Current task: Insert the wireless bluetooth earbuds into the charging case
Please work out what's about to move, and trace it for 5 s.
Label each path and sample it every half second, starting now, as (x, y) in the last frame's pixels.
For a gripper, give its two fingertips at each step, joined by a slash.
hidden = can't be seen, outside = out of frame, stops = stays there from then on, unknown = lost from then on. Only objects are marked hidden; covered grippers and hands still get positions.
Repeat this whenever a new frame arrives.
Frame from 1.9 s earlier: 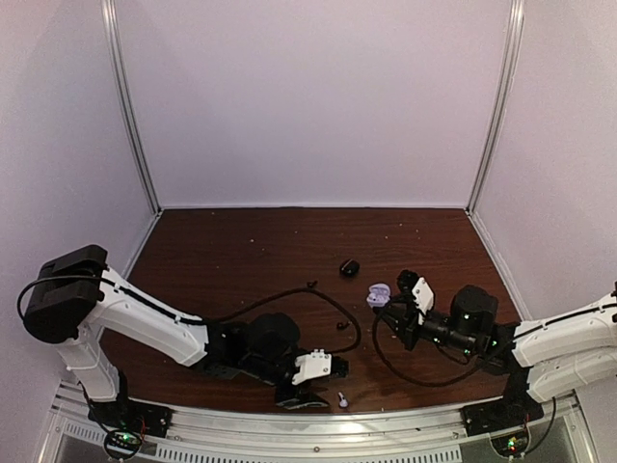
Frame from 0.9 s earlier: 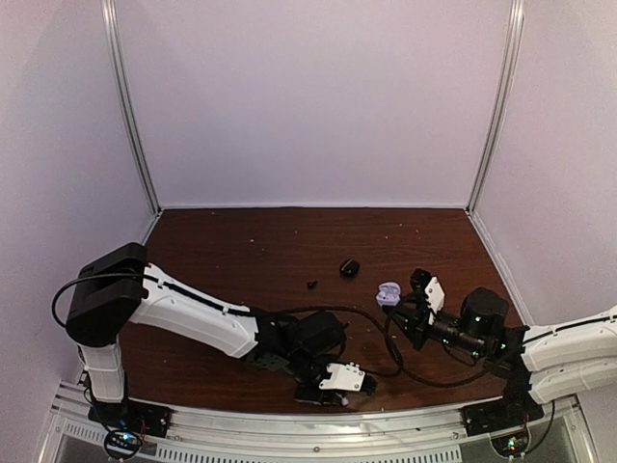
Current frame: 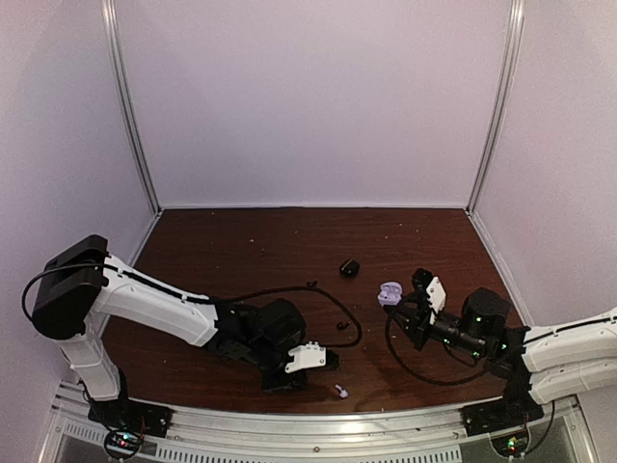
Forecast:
lavender charging case: (389, 294) (400, 287) (403, 286) (404, 287) (404, 287) (413, 282) stops
robot's left gripper: (305, 379)/(305, 389) (338, 376)/(334, 390) (341, 382)/(337, 392) (335, 388)/(334, 390) (323, 380)/(319, 394) (350, 379)/(344, 394) (352, 385)/(346, 400) (350, 390)/(345, 404) (341, 394)/(339, 400) (280, 356)/(282, 362) (270, 353)/(277, 365)
robot's right gripper: (386, 306)/(391, 300) (396, 297)/(402, 291) (398, 298)/(403, 293) (398, 298)/(403, 293) (398, 298)/(403, 293) (408, 291)/(413, 287) stops

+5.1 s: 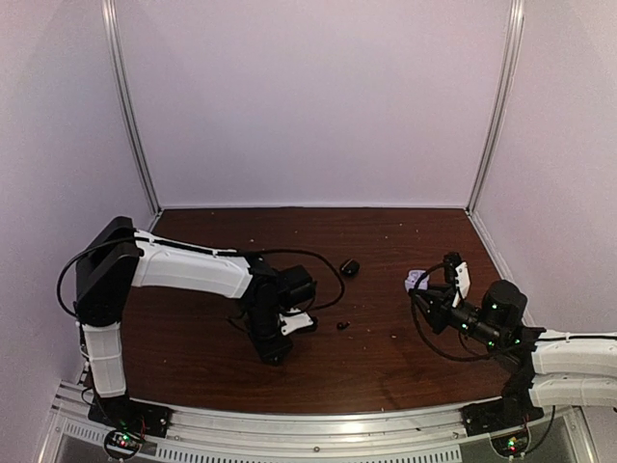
lavender charging case: (416, 282) (416, 282) (416, 282) (404, 284) (364, 284) (348, 291) (350, 285) (349, 288) stops
lavender earbud: hidden hidden (274, 354) (297, 306) (335, 269) (347, 267) (352, 275) (353, 280) (352, 285) (352, 290) (354, 292)
robot's left gripper: (269, 353)/(276, 364) (274, 350)/(279, 360) (277, 351)/(280, 356) (303, 291)/(307, 297) (337, 265)/(340, 273) (349, 265)/(352, 273) (353, 271)/(356, 279) (354, 276)/(357, 284) (354, 283)/(356, 292) (354, 280)/(359, 299) (355, 266)/(361, 293)
robot's right gripper: (410, 291)/(415, 288) (410, 291)/(415, 288) (410, 291)/(415, 288) (398, 294)/(402, 290) (358, 296)/(361, 290) (343, 303)/(346, 296) stops

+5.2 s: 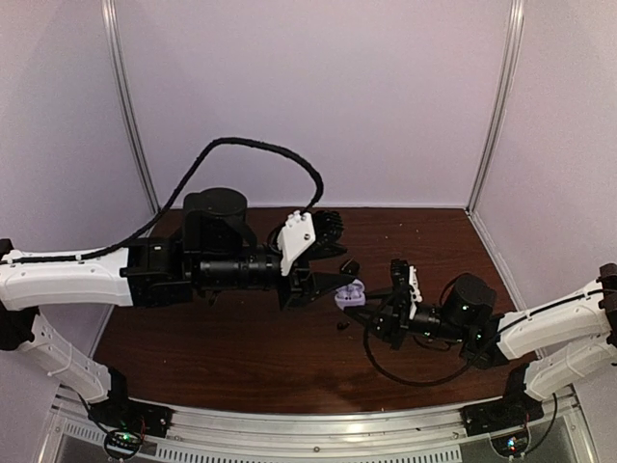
lavender charging case: (350, 294) (356, 302) (356, 309) (355, 314) (355, 318) (356, 321) (356, 318) (358, 314) (359, 318) (360, 317) (360, 307)
lavender earbud: (355, 295) (363, 304) (363, 311) (362, 315) (362, 319) (362, 323) (363, 320) (365, 315) (366, 319) hidden hidden
robot's left gripper: (345, 251)/(352, 279) (323, 267)/(330, 290) (347, 300)/(348, 312) (357, 310)/(357, 319) (362, 313)/(362, 323) (366, 322)/(365, 329) (359, 292)/(356, 339) (342, 283)/(346, 342) (351, 306)/(350, 349) (357, 309)/(355, 350) (359, 304)/(359, 343)
robot's right gripper: (345, 309)/(347, 301) (353, 320)/(353, 310) (352, 327)/(352, 318) (351, 330)/(351, 321) (351, 335)/(351, 326) (352, 340)/(351, 330) (353, 335)/(352, 325) (356, 331)/(355, 320) (356, 333)/(355, 323) (356, 330)/(355, 321) (355, 325)/(354, 319)

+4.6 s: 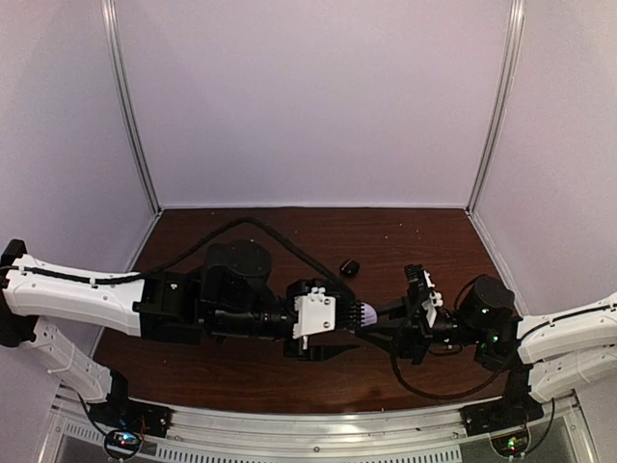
lavender charging case: (361, 316) (360, 303) (375, 270) (393, 260) (390, 267) (390, 276) stops
robot's left gripper: (359, 306)/(358, 348) (358, 300)/(360, 343) (297, 247)/(320, 297) (283, 243)/(313, 285) (268, 244)/(299, 284) (262, 243)/(294, 282) (249, 233)/(284, 266) (250, 233)/(281, 263) (255, 237)/(284, 267) (253, 236)/(282, 264) (246, 234)/(277, 258)
robot's right gripper: (356, 328)/(355, 319) (355, 323)/(354, 316) (370, 279)/(373, 276) (390, 268)/(395, 267) (386, 273)/(391, 273) (387, 279)/(398, 280) (394, 264)/(416, 263) (361, 258)/(384, 246) (348, 274)/(368, 259) (344, 274)/(359, 262) (343, 275)/(354, 265)

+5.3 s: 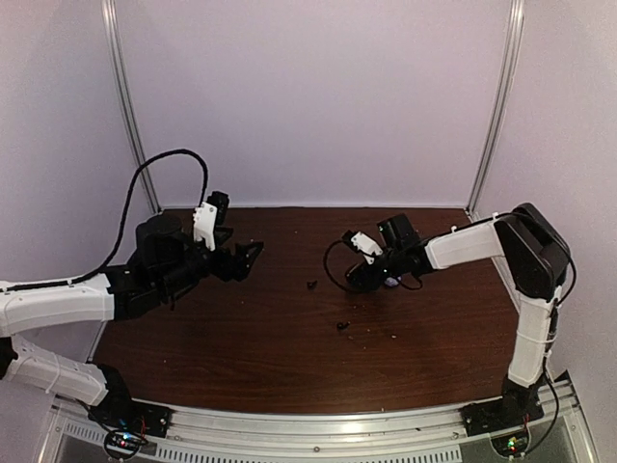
black charging case: (355, 276) (341, 270) (333, 273) (329, 282) (327, 283) (330, 283) (322, 291) (325, 312) (328, 319) (328, 316) (328, 313)
robot's left gripper: (233, 232)/(262, 245) (266, 253)/(283, 264) (301, 265)/(307, 275) (322, 279)/(328, 287) (329, 282)/(332, 288) (330, 285)/(332, 290) (315, 285)/(315, 295) (318, 316)/(316, 328) (323, 314)/(320, 327) (325, 314)/(323, 327) (326, 308)/(323, 328)
robot's right gripper: (349, 280)/(361, 269) (336, 280)/(347, 261) (325, 287)/(337, 263) (322, 293)/(335, 267) (324, 293)/(337, 267) (332, 302)/(358, 256) (352, 306)/(377, 258) (340, 331)/(346, 299) (335, 335)/(337, 315) (331, 332)/(333, 317) (331, 330)/(332, 318)

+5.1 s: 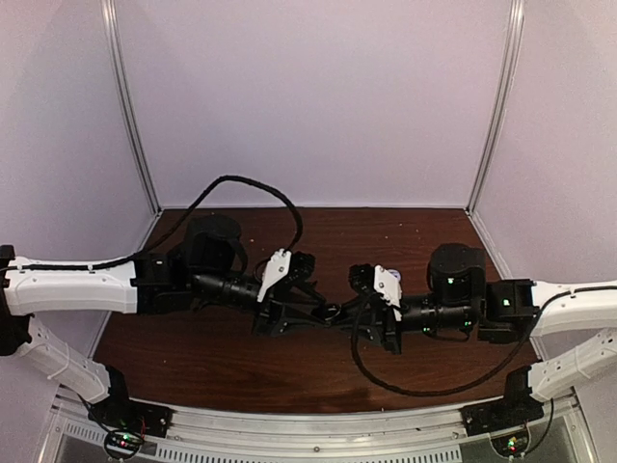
black charging case: (328, 313) (331, 311) (333, 312) (332, 313) (333, 311) (334, 311) (336, 312) (343, 308) (348, 306) (362, 295) (380, 281)
robot's left gripper: (323, 301)/(322, 323) (323, 305)/(322, 316) (324, 309)/(323, 320) (324, 303)/(323, 323) (323, 301)/(323, 319) (320, 290)/(320, 309) (319, 282)/(319, 303) (323, 282)/(323, 307) (333, 275)/(335, 295) (317, 266)/(322, 295) (298, 268)/(309, 284)
robot's right gripper: (332, 327)/(334, 315) (335, 321)/(337, 310) (334, 327)/(336, 312) (333, 326)/(335, 314) (333, 324)/(335, 312) (334, 325)/(336, 313) (340, 328)/(342, 316) (347, 323)/(350, 312) (349, 325)/(351, 314) (360, 325)/(362, 314) (382, 294)/(386, 286)

